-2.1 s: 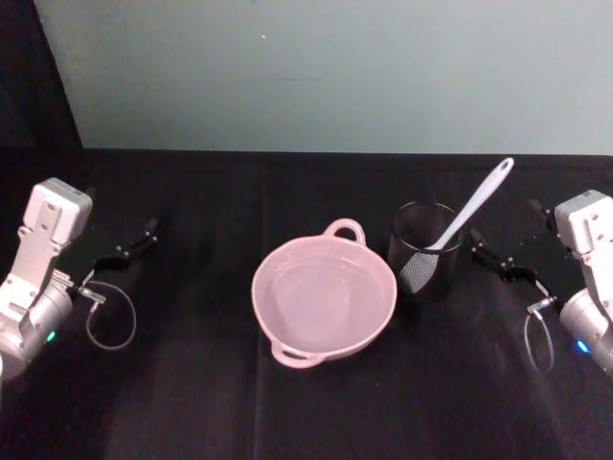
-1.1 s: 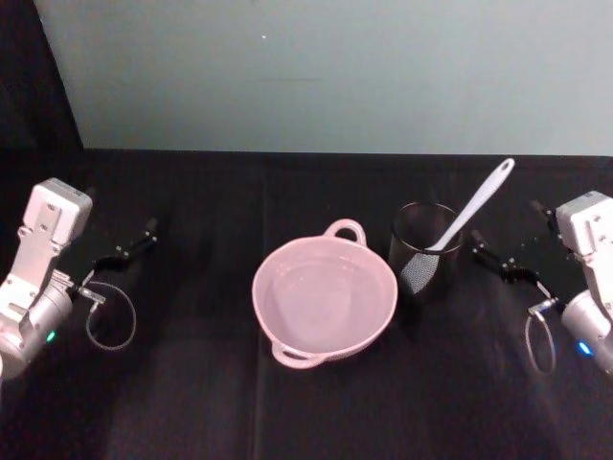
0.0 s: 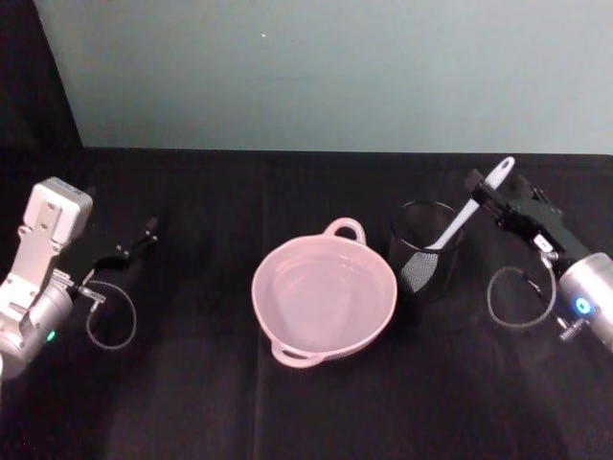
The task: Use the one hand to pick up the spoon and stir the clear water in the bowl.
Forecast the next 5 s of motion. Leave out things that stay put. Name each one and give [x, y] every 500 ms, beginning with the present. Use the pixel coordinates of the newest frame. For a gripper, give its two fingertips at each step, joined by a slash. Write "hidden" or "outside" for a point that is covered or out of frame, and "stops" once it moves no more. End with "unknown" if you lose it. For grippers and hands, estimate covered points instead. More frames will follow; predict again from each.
white spoon: [454, 228] [454, 228] [454, 228] [456, 215] [451, 160] [447, 143] [400, 153] [353, 163] [325, 176] [327, 192] [329, 209]
robot's right gripper: [470, 179]/[513, 182] [467, 168]/[495, 177] [476, 174]/[488, 178] [480, 158]/[486, 158] [458, 99]/[466, 96] [447, 82]/[455, 78] [448, 83]/[456, 79] [393, 89]/[400, 85] [291, 140]/[298, 135] [281, 180]/[287, 175] [306, 163]/[312, 160]

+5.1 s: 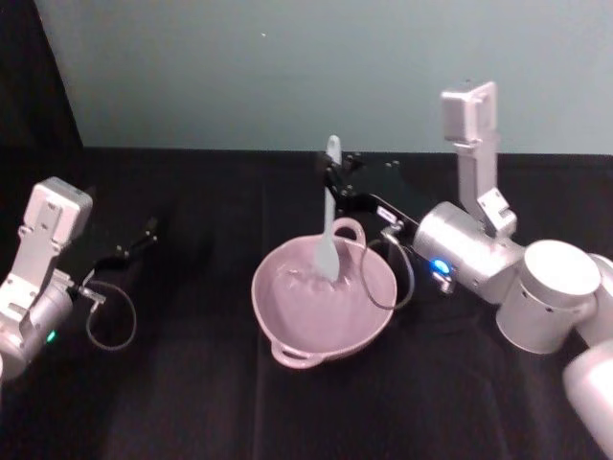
white spoon: [329, 212] [337, 228] [306, 243] [296, 231] [340, 218] [332, 239] [285, 247] [306, 227] [340, 226] [331, 239] [286, 245]
robot's right gripper: [318, 161]/[324, 157] [348, 174]/[355, 170] [280, 200]/[287, 195] [265, 178]/[272, 174] [333, 164]/[339, 161] [331, 187]/[337, 183] [259, 200]/[266, 195] [273, 174]/[280, 170] [342, 168]/[349, 165] [322, 196]/[329, 191] [268, 193]/[274, 189]

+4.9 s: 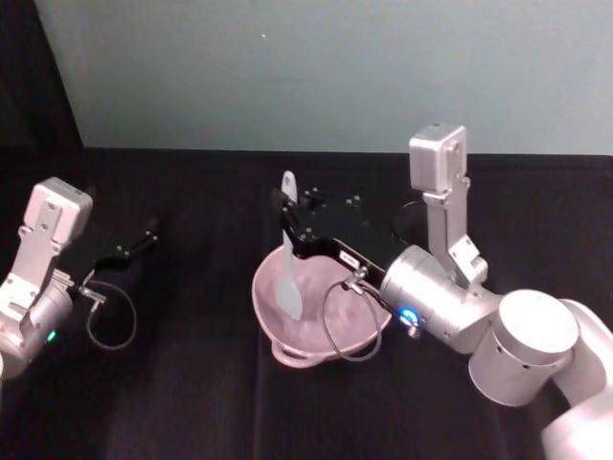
white spoon: [288, 248] [299, 229] [338, 222] [325, 235] [276, 240] [308, 218] [341, 225] [309, 244] [290, 228] [334, 219] [339, 238]
robot's right gripper: [273, 196]/[279, 192] [276, 173]/[283, 169] [344, 166]/[351, 162] [312, 191]/[319, 187] [247, 188]/[254, 183] [297, 158]/[304, 154] [332, 174]/[339, 170] [286, 194]/[293, 189] [266, 174]/[273, 169] [336, 162]/[343, 158] [329, 189]/[336, 185]

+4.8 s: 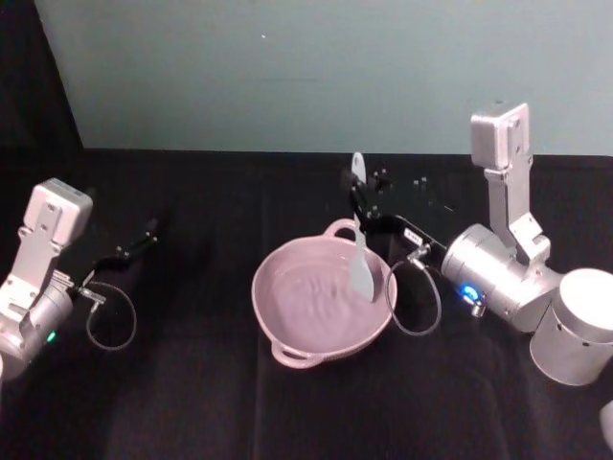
white spoon: [359, 230] [309, 251] [304, 235] [321, 222] [349, 237] [294, 248] [297, 238] [362, 195] [428, 153] [448, 170] [441, 196]
robot's right gripper: [344, 177]/[351, 173] [289, 201]/[296, 196] [259, 191]/[266, 186] [316, 164]/[323, 160] [331, 185]/[337, 181] [277, 194]/[284, 190] [285, 177]/[292, 172] [364, 89]/[372, 85] [435, 77]/[443, 73] [454, 111]/[462, 109] [452, 138]/[459, 137]

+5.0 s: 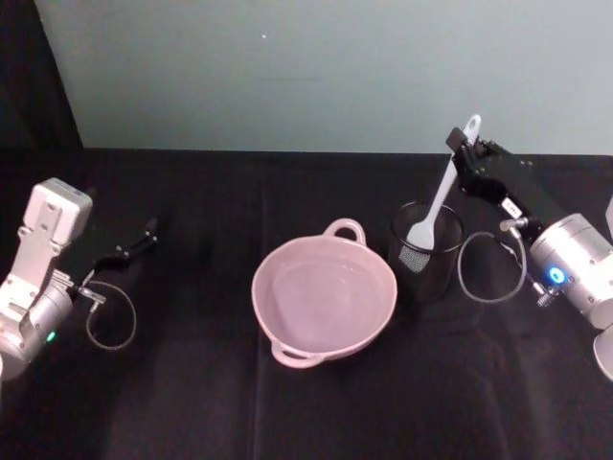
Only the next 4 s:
white spoon: [441, 196] [437, 211] [443, 221] [453, 226] stops
robot's right gripper: [452, 138]/[459, 137] [454, 153]/[460, 153] [460, 164]/[466, 165] [475, 174]/[494, 176] [467, 195]/[506, 198] [475, 230]/[525, 222] [505, 224]/[564, 208] [496, 244]/[553, 226] [496, 242]/[554, 224]

